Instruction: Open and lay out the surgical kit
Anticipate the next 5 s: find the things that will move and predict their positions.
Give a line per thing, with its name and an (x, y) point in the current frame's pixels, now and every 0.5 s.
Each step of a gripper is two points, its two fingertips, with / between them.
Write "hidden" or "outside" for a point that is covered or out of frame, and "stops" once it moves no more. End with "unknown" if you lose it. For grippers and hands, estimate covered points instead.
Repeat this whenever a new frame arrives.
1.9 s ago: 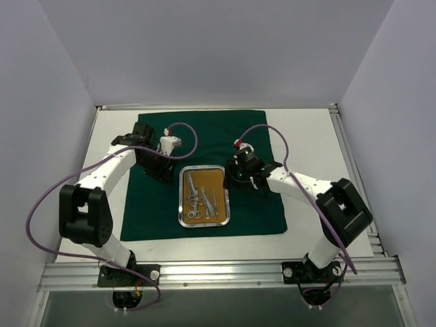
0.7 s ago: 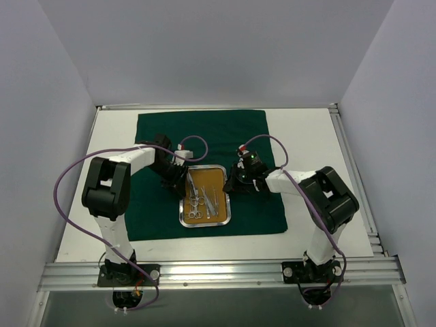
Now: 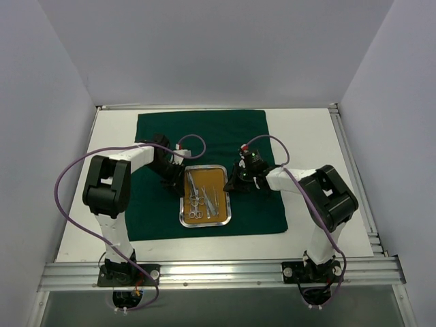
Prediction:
metal tray with orange liner: (205, 196) (203, 186) (198, 172) (194, 160) (194, 152) (194, 145) (193, 140) (193, 140) (193, 140) (194, 142) (195, 151)
short steel tweezers: (217, 202) (214, 193) (210, 178) (205, 167) (205, 159) (205, 151) (204, 146) (204, 146) (204, 146) (205, 147) (206, 156)
long steel tweezers: (209, 202) (207, 193) (203, 179) (198, 166) (198, 159) (198, 151) (198, 146) (198, 146) (198, 146) (199, 147) (200, 157)
robot's left gripper: (182, 195)/(185, 196) (181, 187)/(183, 187) (176, 169)/(178, 170) (173, 158)/(175, 158) (173, 149)/(175, 149) (174, 141)/(176, 141) (162, 143)/(176, 143) (128, 174)/(147, 175) (124, 201)/(142, 203) (139, 204)/(139, 204) (134, 219)/(135, 219)
robot's right gripper: (224, 190)/(224, 190) (223, 182)/(223, 182) (217, 166)/(217, 166) (212, 156)/(212, 156) (212, 145)/(212, 145) (212, 137)/(212, 137) (215, 126)/(223, 131) (249, 146)/(263, 150) (269, 200)/(282, 204) (272, 202)/(272, 202) (281, 206)/(281, 206)

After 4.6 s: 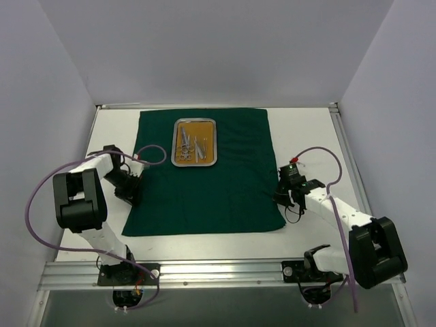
metal tray with orange liner: (194, 142) (196, 154) (196, 157) (196, 157) (196, 156) (196, 154) (199, 146) (202, 142) (205, 139) stops
green surgical cloth: (204, 172) (207, 184) (208, 188) (208, 189) (208, 189) (208, 189) (209, 187) stops
short steel tweezers: (205, 148) (207, 159) (207, 162) (207, 162) (207, 161) (206, 161) (210, 153) (212, 148) (215, 144) stops
long steel tweezers: (199, 148) (201, 160) (201, 163) (201, 163) (201, 162) (200, 161) (204, 153) (206, 148) (208, 144) stops
robot's left gripper: (137, 207)/(137, 207) (134, 220)/(134, 220) (121, 198)/(132, 204) (159, 154)/(170, 157) (172, 157)/(179, 157) (179, 152)/(179, 152) (182, 144)/(182, 144) (185, 140)/(185, 140) (184, 140)/(189, 140) (182, 139)/(193, 139) (163, 138)/(175, 139)
robot's right gripper: (274, 202)/(274, 202) (283, 208)/(284, 208) (271, 177)/(283, 183) (216, 149)/(222, 150) (217, 151)/(219, 151) (215, 152)/(215, 152) (219, 143)/(219, 143) (221, 137)/(221, 137) (222, 132)/(222, 132) (224, 129)/(227, 131) (233, 130)/(236, 132)

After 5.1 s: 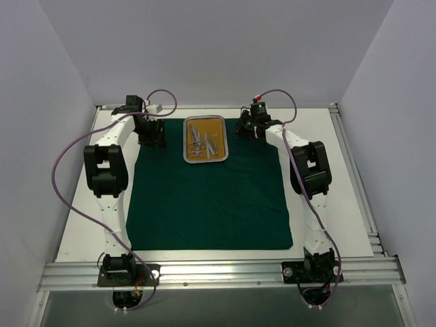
robot's left gripper: (155, 147)/(166, 147) (148, 157)/(159, 156) (148, 157)/(159, 156) (143, 147)/(155, 148) (141, 145)/(154, 146) (142, 148)/(155, 149) stops
robot's right gripper: (232, 132)/(235, 134) (226, 144)/(228, 145) (227, 144)/(229, 144) (224, 129)/(226, 129) (217, 136)/(218, 136) (217, 139)/(218, 139) (216, 140)/(217, 140) stops

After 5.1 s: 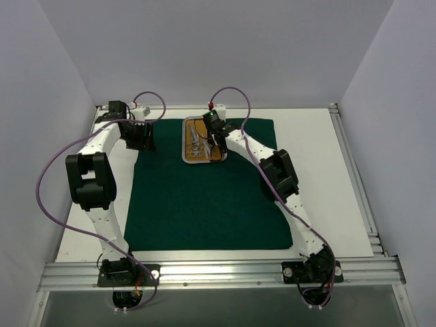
short steel tweezers: (214, 144) (214, 144) (214, 144) (217, 144) (231, 164) (232, 198) stops
robot's right gripper: (213, 139)/(214, 139) (214, 141)/(214, 141) (212, 140)/(212, 140) (216, 132)/(216, 132) (231, 161)/(231, 161) (232, 193)/(232, 193) (230, 192)/(230, 192) (231, 193)/(233, 193) (223, 169)/(226, 169) (206, 126)/(208, 126) (209, 135)/(210, 135)

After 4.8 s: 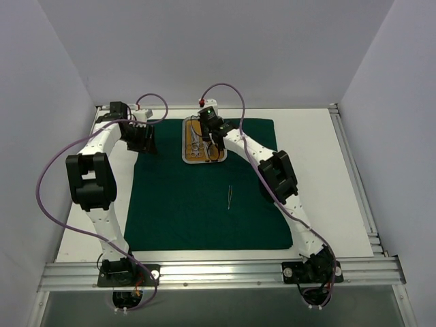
long steel tweezers: (208, 144) (208, 144) (209, 144) (212, 146) (231, 159) (242, 179) (242, 192) stops
robot's right gripper: (206, 134)/(207, 134) (210, 134)/(210, 134) (209, 138)/(210, 138) (211, 136)/(211, 136) (225, 128)/(225, 128) (246, 182)/(246, 182) (242, 186)/(242, 186) (244, 189)/(244, 189) (243, 189)/(245, 190) (238, 167)/(242, 168) (217, 126)/(219, 126)

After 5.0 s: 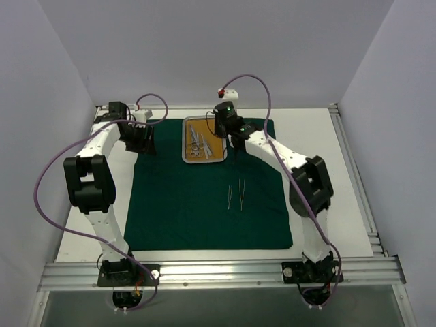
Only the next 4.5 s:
robot's right gripper: (217, 126)/(219, 126) (205, 137)/(206, 136) (207, 137)/(207, 137) (207, 141)/(208, 141) stops

